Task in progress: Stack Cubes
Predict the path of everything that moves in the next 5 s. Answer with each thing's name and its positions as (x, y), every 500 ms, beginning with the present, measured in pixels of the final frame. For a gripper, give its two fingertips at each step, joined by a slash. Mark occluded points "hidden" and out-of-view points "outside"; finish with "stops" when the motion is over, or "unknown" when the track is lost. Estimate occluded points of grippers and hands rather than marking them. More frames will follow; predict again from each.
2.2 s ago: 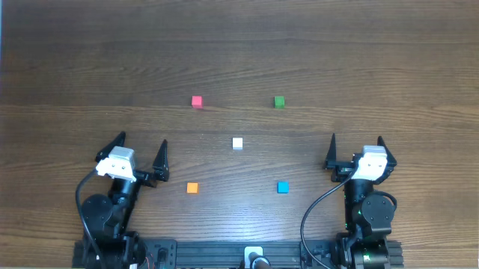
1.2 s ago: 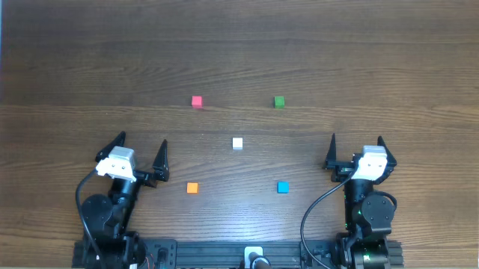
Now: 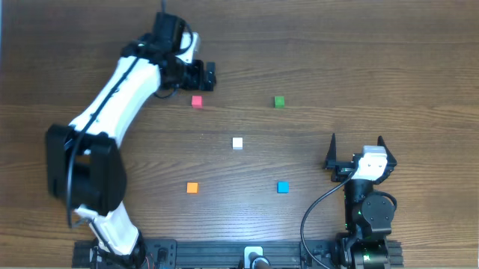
left gripper: (169, 81)/(212, 84) (175, 91)/(213, 93) (181, 97)/(212, 99) (186, 99)/(206, 101) (196, 102)/(207, 102) (222, 119)/(234, 119) (232, 138)/(244, 138) stops

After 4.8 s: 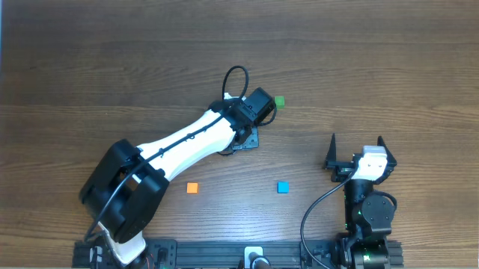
left gripper: (232, 140)/(243, 140) (232, 140)/(243, 140) (224, 140)/(251, 140) (186, 170)/(228, 169) (176, 184)/(216, 184) (177, 189)/(208, 189) (185, 188)/(200, 188) (187, 188)/(198, 188) (199, 171)/(211, 171) (228, 138)/(240, 138) (231, 135)/(243, 135)

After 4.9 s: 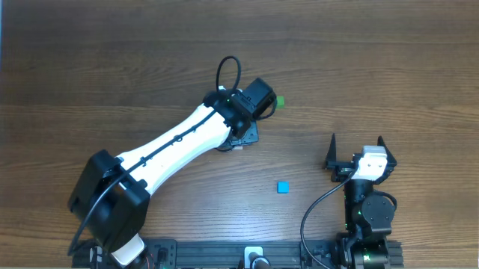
left gripper: (231, 134)/(242, 134) (232, 137)/(244, 137) (232, 137)/(244, 137) (232, 137)/(244, 137) (232, 137)/(244, 137) (223, 136)/(253, 136) (153, 66)/(195, 74) (100, 97)/(144, 95) (114, 123)/(157, 129) (121, 131)/(163, 138) (121, 131)/(163, 138)

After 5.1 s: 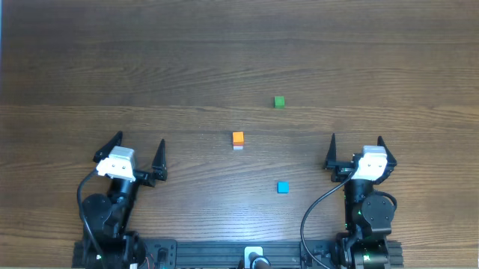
right gripper: (334, 133)/(380, 136) (334, 131)/(381, 133) (344, 121)/(403, 114) (328, 84)/(373, 84) (259, 93)/(302, 91) (260, 99)/(301, 97) (267, 102)/(292, 101) (274, 102)/(285, 102) (268, 103)/(280, 103) (251, 117)/(263, 117) (244, 123)/(256, 123)

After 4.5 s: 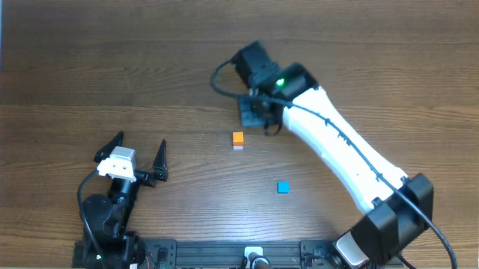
right gripper: (251, 117)/(263, 117) (244, 123)/(256, 123) (237, 129)/(249, 129) (233, 133)/(245, 133) (233, 134)/(245, 134) (232, 134)/(245, 134) (229, 135)/(249, 134) (224, 142)/(266, 140) (247, 169)/(290, 166) (261, 185)/(301, 183) (266, 188)/(301, 187)

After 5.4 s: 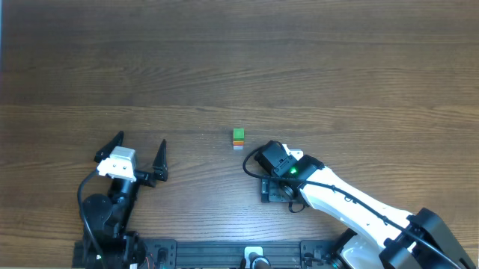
right gripper: (268, 188)/(299, 188) (273, 188)/(293, 188) (277, 188)/(289, 188) (272, 180)/(284, 180) (268, 173)/(280, 173) (241, 136)/(253, 136) (234, 130)/(246, 130) stops

